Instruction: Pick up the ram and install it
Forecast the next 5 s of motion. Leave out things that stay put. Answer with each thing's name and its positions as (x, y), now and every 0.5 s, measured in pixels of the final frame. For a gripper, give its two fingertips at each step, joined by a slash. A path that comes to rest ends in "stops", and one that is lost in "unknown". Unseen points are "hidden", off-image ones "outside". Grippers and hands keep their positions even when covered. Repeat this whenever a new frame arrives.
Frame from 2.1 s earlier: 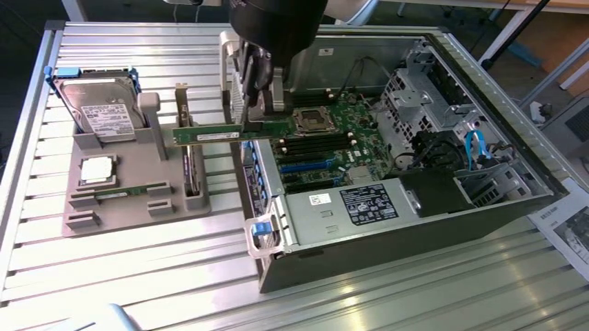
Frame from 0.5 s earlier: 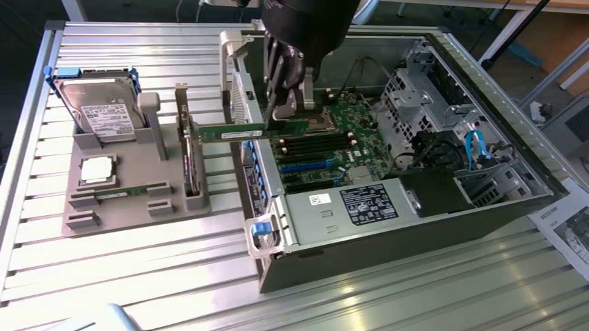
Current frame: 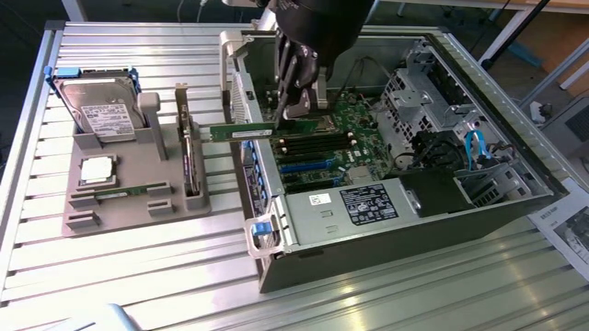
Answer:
green RAM stick: (264, 130) (277, 129) (292, 128) (308, 126) (322, 125) (335, 124) (348, 124) (357, 123) (360, 123) stops
gripper: (230, 147)/(230, 148) (242, 148)/(241, 149) (256, 148)/(256, 149) (274, 149)/(274, 150) (294, 151)/(294, 152) (310, 152)/(310, 153) (322, 153)/(323, 154) (334, 154)/(334, 155) (336, 154)/(336, 155) (341, 155)/(341, 156) (343, 155)/(343, 156)

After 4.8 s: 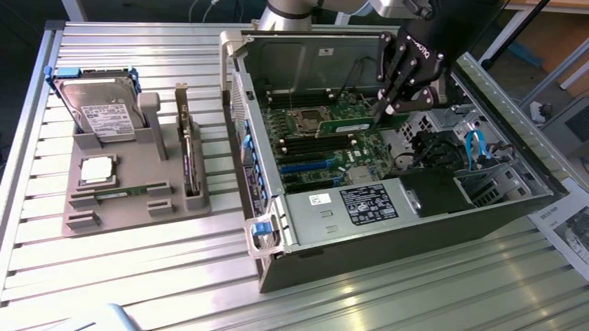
green RAM stick: (363, 123) (365, 123) (365, 123) (365, 123) (365, 123) (364, 122) (363, 120) (360, 115) (357, 110) (354, 104) (352, 102)
gripper: (342, 155)/(342, 156) (345, 155)/(345, 156) (345, 155)/(346, 156) (345, 155)/(346, 156) (345, 155)/(345, 156) (344, 155)/(345, 156) (344, 153)/(345, 154) (344, 149)/(344, 150) (343, 145)/(344, 146) (342, 138)/(342, 139) (341, 135)/(342, 136)

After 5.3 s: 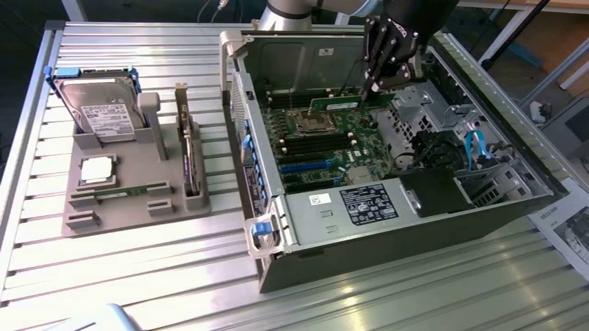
green RAM stick: (352, 102) (350, 100) (350, 100) (346, 94) (344, 90) (343, 88) (343, 88) (343, 88) (343, 88) stops
gripper: (341, 135)/(342, 136) (341, 135)/(341, 135) (341, 134)/(341, 135) (340, 129)/(340, 129) (339, 123)/(339, 124) stops

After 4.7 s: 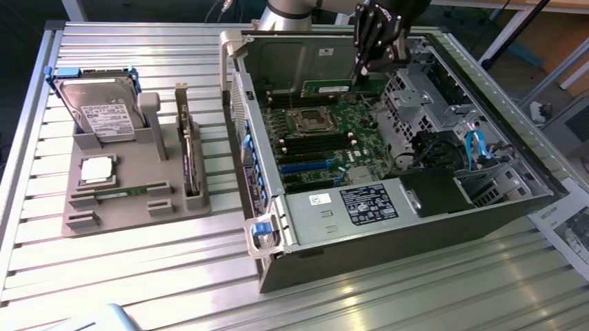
green RAM stick: (342, 86) (340, 82) (338, 80) (337, 80) (335, 84) (333, 89) (331, 93) (329, 98) (327, 103) (325, 108) (324, 112)
gripper: (339, 121)/(339, 122) (339, 118)/(339, 118) (338, 115)/(338, 115) (337, 115)/(337, 116) (336, 119)/(336, 120) (335, 124)/(335, 125) (334, 129)/(334, 130) (333, 134)/(333, 135) (332, 139)/(332, 140) (331, 145)/(331, 146) (330, 151)/(330, 152)

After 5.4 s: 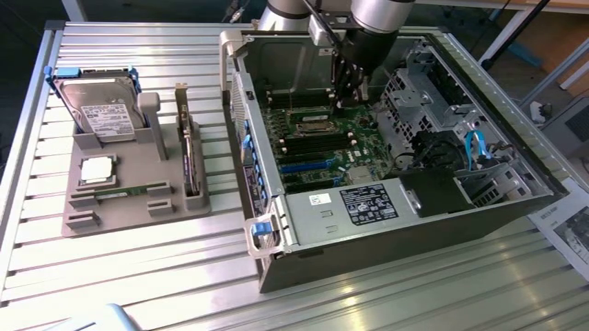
green RAM stick: (322, 116) (323, 117) (324, 119) (325, 122) (324, 125) (323, 127) (322, 129) (321, 131) stops
gripper: (329, 155)/(329, 156) (329, 156)/(329, 157) (329, 160)/(330, 160) (330, 162)/(330, 163) (329, 167)/(329, 168) (328, 171)/(328, 171) (328, 173)/(328, 173) stops

